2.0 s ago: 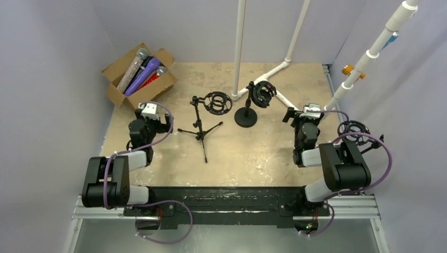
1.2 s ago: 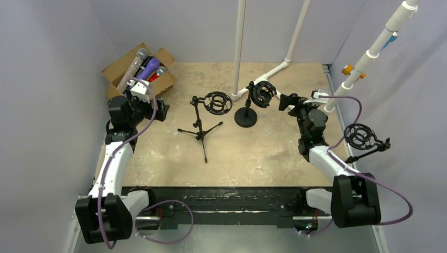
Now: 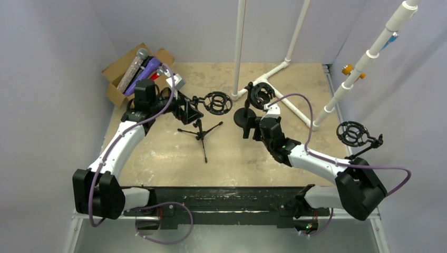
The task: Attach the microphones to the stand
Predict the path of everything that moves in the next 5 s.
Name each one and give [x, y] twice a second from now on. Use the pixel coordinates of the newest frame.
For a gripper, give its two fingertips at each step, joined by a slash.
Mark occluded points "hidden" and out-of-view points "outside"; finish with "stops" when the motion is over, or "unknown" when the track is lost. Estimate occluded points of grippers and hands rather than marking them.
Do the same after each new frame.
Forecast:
black tripod microphone stand: [206, 117] [201, 114] [171, 115] [139, 116] [130, 117] [129, 117] [130, 117] [128, 118] stops
robot's left gripper: [192, 101]/[203, 114] [199, 104]/[200, 105] [158, 110]/[159, 111] [123, 114]/[126, 115] [110, 116]/[132, 122] [113, 115]/[135, 120] [112, 102]/[135, 107] [152, 84]/[170, 96] [151, 85]/[170, 96] [141, 80]/[153, 88] [138, 86]/[145, 91]
robot's right gripper: [244, 127]/[263, 128] [245, 135]/[265, 134] [242, 132]/[261, 131] [246, 123]/[267, 126] [264, 117]/[288, 123] [262, 109]/[287, 113] [254, 92]/[279, 96] [237, 100]/[259, 101] [228, 120]/[247, 119] [226, 126]/[241, 125] [240, 126]/[253, 126]

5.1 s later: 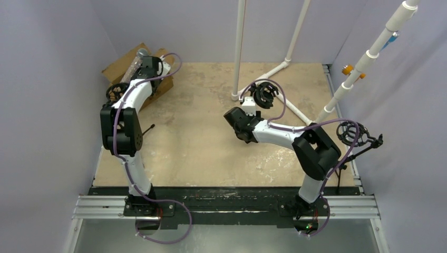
black round-base microphone stand: [258, 103] [263, 99] [267, 96] stops
open cardboard box: [140, 78] [140, 78] [151, 89] [177, 100] [196, 111] [196, 112] [196, 112] [196, 112] [194, 118] [191, 126] [191, 126]
purple microphone: hidden hidden [157, 92] [183, 99] [208, 111] [208, 111] [208, 111] [208, 111] [205, 116] [201, 121] [201, 122]
silver glitter microphone: [133, 71] [133, 71] [141, 82] [168, 93] [189, 104] [190, 103] [190, 103] [190, 103] [186, 112] [181, 124] [180, 123]
black microphone: hidden hidden hidden [175, 97] [194, 109] [195, 109] [195, 109] [195, 109] [191, 117] [186, 126] [186, 126]
red glitter microphone: hidden hidden [163, 93] [189, 100] [210, 116] [210, 116] [210, 116] [210, 116] [207, 120] [203, 124] [203, 124]
cream microphone: hidden hidden hidden hidden [202, 110] [202, 110] [202, 110] [202, 110] [198, 116] [193, 124] [193, 124]
robot's left gripper: [140, 88]/[144, 91] [146, 91]/[147, 92] [168, 95]/[168, 96] [193, 104]/[194, 105] [192, 107]/[205, 111] [173, 94]/[185, 99] [165, 105]/[179, 109] [172, 117]/[176, 119] [176, 129]/[177, 129] [171, 142]/[177, 145] [159, 124]/[175, 132]
robot's right gripper: [243, 126]/[256, 126] [254, 121]/[264, 122] [261, 121]/[272, 123] [247, 131]/[259, 132] [230, 127]/[244, 127] [224, 118]/[238, 120] [211, 117]/[224, 118] [211, 116]/[221, 117] [213, 117]/[213, 117] [207, 124]/[216, 123] [199, 111]/[210, 111]

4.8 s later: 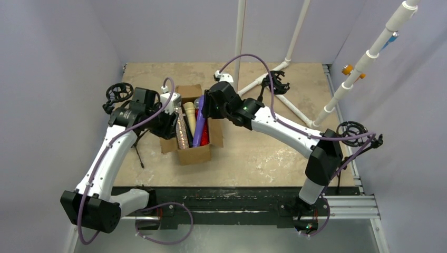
open cardboard box: [191, 126] [191, 126] [191, 126] [191, 126] [191, 126] [186, 127] [178, 130] stops
purple microphone: [201, 122] [200, 122] [200, 122] [199, 122] [196, 121] [195, 120] [205, 115] [214, 134] [216, 144] stops
silver glitter microphone: [180, 124] [180, 123] [180, 123] [180, 123] [179, 123] [174, 124] [167, 126] stops
black microphone: [186, 126] [186, 126] [186, 126] [186, 126] [186, 126] [181, 128] [173, 130] stops
red glitter microphone: [203, 124] [203, 124] [203, 124] [203, 124] [202, 125] [195, 126] [189, 128] stops
cream microphone: [193, 124] [193, 124] [193, 124] [193, 124] [192, 125] [188, 126] [180, 129] stops
robot's left gripper: [167, 130]/[175, 135] [147, 126]/[168, 133] [154, 135]/[174, 137] [162, 130]/[173, 130] [166, 125]/[171, 124] [167, 123]/[168, 123] [157, 124]/[157, 124] stops
robot's right gripper: [203, 111]/[213, 111] [197, 121]/[208, 120] [196, 122]/[206, 122] [195, 122]/[203, 122] [192, 121]/[201, 121] [192, 120]/[198, 120] [200, 110]/[206, 111] [219, 143]/[225, 144] [211, 142]/[220, 143] [209, 126]/[219, 127] [169, 128]/[180, 126]

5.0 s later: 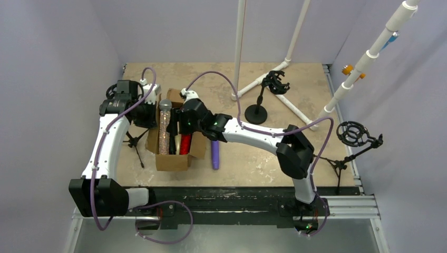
purple microphone: [215, 144] [215, 144] [215, 144] [215, 144] [215, 144] [215, 144] [210, 145] [205, 145] [201, 146] stops
silver glitter microphone: [164, 127] [164, 127] [164, 124] [170, 121] [206, 119] [228, 144] [223, 146] [217, 148] [212, 149] stops
robot's right gripper: [168, 129]/[179, 127] [159, 129]/[169, 127] [159, 124]/[165, 124] [169, 119]/[174, 119] [204, 117]/[210, 117] [225, 143]/[232, 143] [215, 142]/[221, 143] [206, 141]/[217, 142] [190, 116]/[200, 117] [167, 131]/[176, 130] [159, 133]/[168, 131]

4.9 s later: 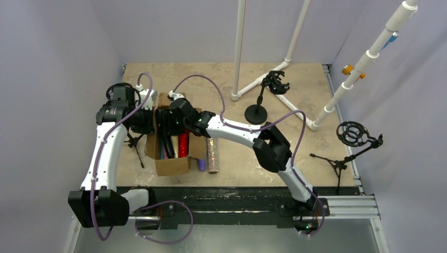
black microphone: [166, 133] [184, 128] [202, 123] [223, 144] [226, 150] [220, 152] [221, 152] [225, 152] [229, 152] stops
robot's right gripper: [160, 133]/[169, 131] [159, 134]/[165, 133] [183, 112]/[188, 112] [218, 140]/[224, 140] [221, 146]/[227, 146] [217, 143]/[226, 143] [213, 133]/[221, 133] [176, 124]/[186, 123] [178, 132]/[188, 130] [171, 137]/[181, 135] [171, 134]/[178, 133]

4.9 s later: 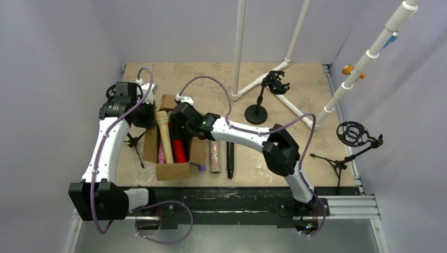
red glitter microphone: [177, 139] [197, 128] [221, 127] [234, 141] [235, 148] [232, 149] stops
cream microphone: [166, 137] [175, 138] [179, 138] [179, 138] [179, 138] [179, 138] [179, 138] [180, 139] [179, 140] [206, 129] [237, 146]
robot's right gripper: [171, 136]/[179, 134] [177, 120]/[185, 119] [226, 123]/[234, 123] [237, 140]/[245, 140] [233, 143]/[242, 144] [221, 133]/[229, 134] [173, 125]/[182, 124] [175, 133]/[185, 131] [172, 134]/[180, 133] [191, 117]/[197, 116] [241, 142]/[247, 143]

